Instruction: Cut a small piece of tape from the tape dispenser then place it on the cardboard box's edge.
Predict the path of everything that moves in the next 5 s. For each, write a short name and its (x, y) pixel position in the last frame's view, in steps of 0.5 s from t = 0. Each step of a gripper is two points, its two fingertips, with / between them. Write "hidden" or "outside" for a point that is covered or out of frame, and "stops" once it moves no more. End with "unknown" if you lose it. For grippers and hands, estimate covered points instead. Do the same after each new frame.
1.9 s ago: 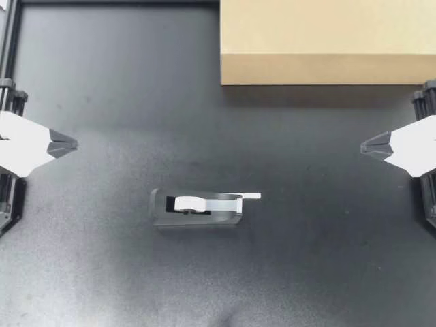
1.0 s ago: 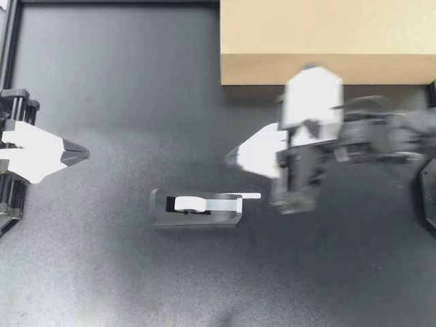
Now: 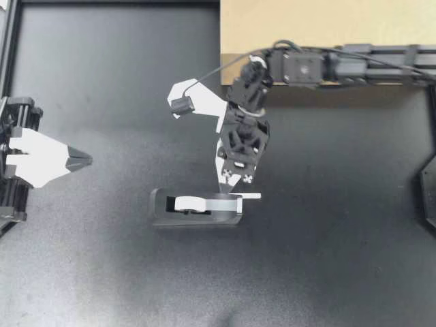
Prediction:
small piece of white tape: (225, 205) (225, 205) (225, 205) (225, 205) (225, 205) (238, 207) (253, 207) (253, 195) (248, 179) (244, 167) (235, 166)
robot's left gripper: (79, 162)/(79, 162) (84, 164)/(84, 164) (86, 165)/(86, 165) (86, 165)/(86, 166) (86, 166)/(86, 166) (86, 166)/(86, 167) (86, 166)/(86, 167) (86, 167)/(86, 167) (97, 169)/(96, 170) (141, 159)/(140, 172) (198, 153)/(199, 184)
robot's right gripper: (225, 190)/(225, 190) (221, 197)/(223, 177) (222, 204)/(225, 188) (224, 212)/(226, 198) (224, 206)/(224, 204) (234, 208)/(234, 207) (251, 207)/(252, 205) (254, 204)/(254, 202) (254, 195)/(254, 193) (248, 162)/(248, 160) (237, 165)/(237, 163)

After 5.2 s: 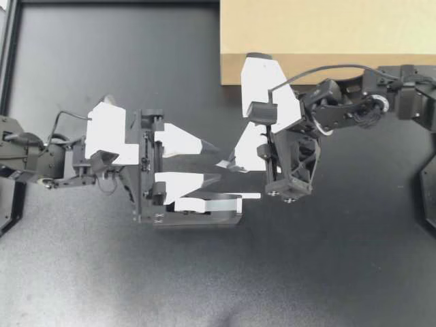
small piece of white tape: (231, 166) (230, 166) (229, 166) (228, 147) (228, 65) (220, 43) (221, 45) (222, 46) stops
robot's left gripper: (208, 152)/(209, 183) (210, 157)/(211, 177) (210, 167)/(210, 167) (210, 167)/(210, 167) (211, 64)/(211, 64) (204, 45)/(204, 45) (206, 47)/(206, 47) (211, 50)/(211, 50) (209, 50)/(209, 50) (209, 50)/(209, 50) (204, 52)/(210, 51)
robot's right gripper: (233, 166)/(233, 163) (229, 167)/(229, 165) (230, 167)/(230, 163) (236, 164)/(238, 132) (262, 87)/(272, 60) (254, 42)/(255, 40) (239, 41)/(240, 40) (236, 44)/(236, 43) (231, 48)/(232, 47) (226, 42)/(226, 42) (223, 41)/(223, 40)

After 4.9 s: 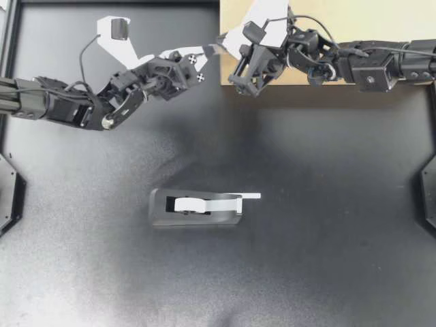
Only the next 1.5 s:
robot's left gripper: (207, 51)/(208, 51) (195, 57)/(208, 56) (204, 85)/(213, 97) (203, 140)/(206, 164)
robot's right gripper: (223, 41)/(223, 40) (224, 37)/(224, 37) (227, 86)/(227, 85) (269, 140)/(269, 139)

